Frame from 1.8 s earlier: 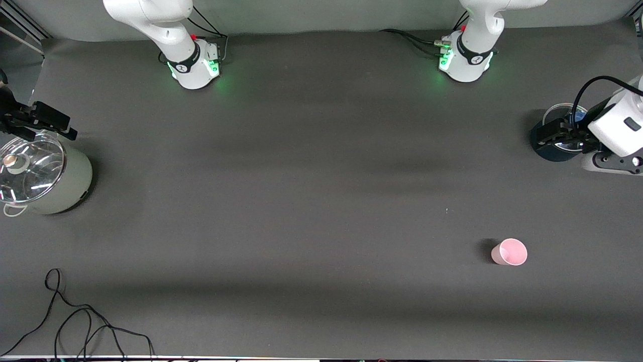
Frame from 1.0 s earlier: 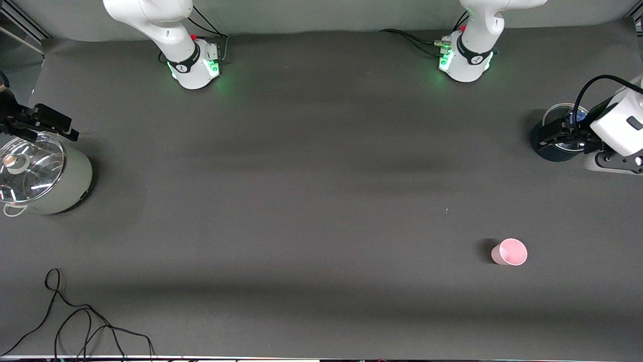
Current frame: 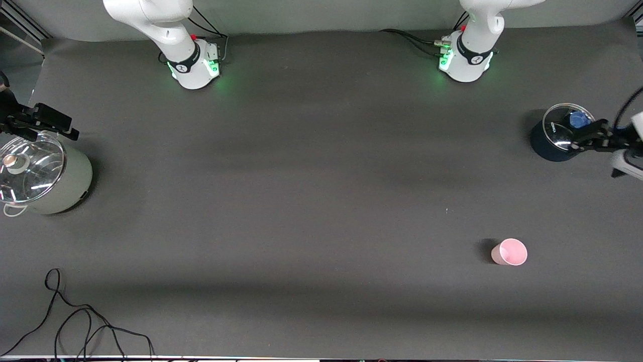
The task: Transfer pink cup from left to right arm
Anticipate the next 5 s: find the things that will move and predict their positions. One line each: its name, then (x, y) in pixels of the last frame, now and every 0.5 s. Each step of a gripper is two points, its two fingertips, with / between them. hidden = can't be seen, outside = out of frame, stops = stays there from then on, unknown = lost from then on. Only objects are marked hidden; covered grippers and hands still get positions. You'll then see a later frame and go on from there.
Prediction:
robot's left gripper: (571, 152)/(612, 173) (597, 176)/(622, 209) (586, 201)/(600, 234) (560, 221)/(572, 252) (540, 228)/(552, 257) (532, 228)/(545, 255) (527, 230)/(541, 256) (525, 232)/(540, 258) (517, 233)/(531, 259) (507, 235)/(520, 262) (499, 241)/(513, 268)

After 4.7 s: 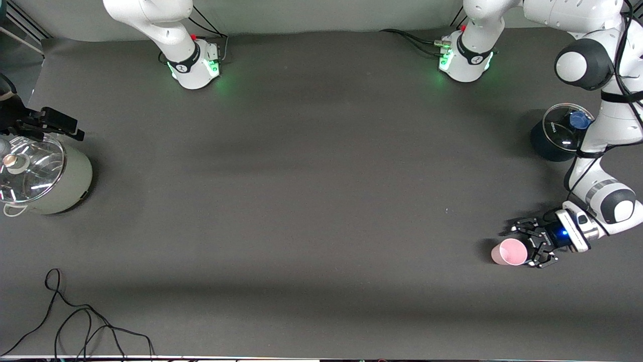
pink cup: (509, 252) (509, 252) (509, 252) (510, 254) (523, 258) (539, 261) (485, 239) (427, 214) (365, 181) (332, 165) (334, 167)
robot's left gripper: (505, 237)/(518, 263) (498, 242)/(511, 268) (495, 245)/(507, 269) (494, 249)/(504, 267) (506, 252)/(516, 271) (520, 251)/(530, 274) (491, 238)/(502, 263) (399, 202)/(414, 227) (327, 161)/(342, 183) stops
robot's right gripper: (44, 138)/(81, 137) (44, 138)/(81, 137) (44, 138)/(81, 137) (44, 138)/(81, 137) (45, 136)/(82, 136) (46, 137)/(81, 136) (44, 136)/(82, 135) (45, 136)/(82, 135) (88, 147)/(120, 153) (177, 146)/(201, 165) (233, 156)/(253, 181)

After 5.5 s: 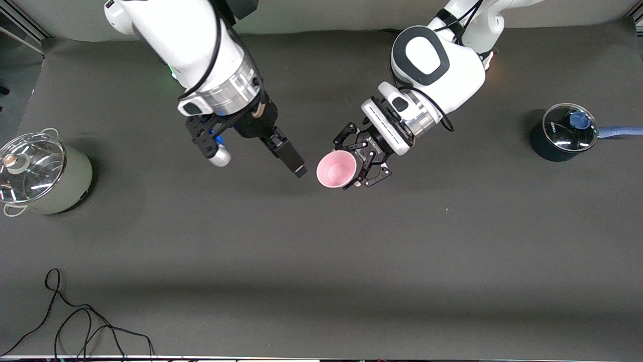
pink cup: (337, 169) (338, 170) (338, 170) (335, 169) (335, 169) (330, 170) (291, 168) (211, 163) (121, 160) (127, 182) (144, 196)
robot's left gripper: (327, 165)/(343, 187) (328, 166)/(343, 188) (327, 166)/(343, 188) (326, 165)/(342, 187) (325, 165)/(341, 186) (327, 165)/(346, 190) (331, 163)/(355, 194) (379, 195)/(405, 226) (434, 184)/(448, 218) (506, 151)/(518, 184) (536, 135)/(564, 161)
robot's right gripper: (280, 151)/(302, 174) (307, 138)/(328, 162) (315, 151)/(335, 174) (323, 160)/(330, 169) (325, 163)/(327, 166) (323, 165)/(324, 166) (300, 167)/(302, 168) (179, 152)/(181, 153) (110, 161)/(112, 161) (122, 185)/(123, 185) (136, 197)/(137, 197)

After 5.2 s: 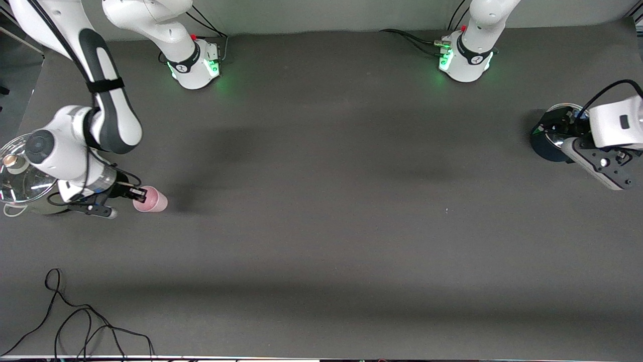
robot's left gripper: (537, 132)/(568, 157) (545, 130)/(586, 141) (545, 138)/(590, 142) (543, 141)/(587, 145) (544, 146)/(588, 149) (537, 145)/(582, 148) (540, 143)/(585, 147) (542, 142)/(587, 148) (539, 142)/(583, 148) stops
robot's right gripper: (142, 200)/(143, 200) (134, 200)/(135, 200) (137, 201)/(139, 201) (124, 201)/(141, 203) (91, 184)/(113, 187) (39, 151)/(66, 155) (2, 129)/(38, 133) (16, 136)/(54, 138) (20, 137)/(58, 138) (23, 140)/(64, 139) (34, 142)/(74, 140)

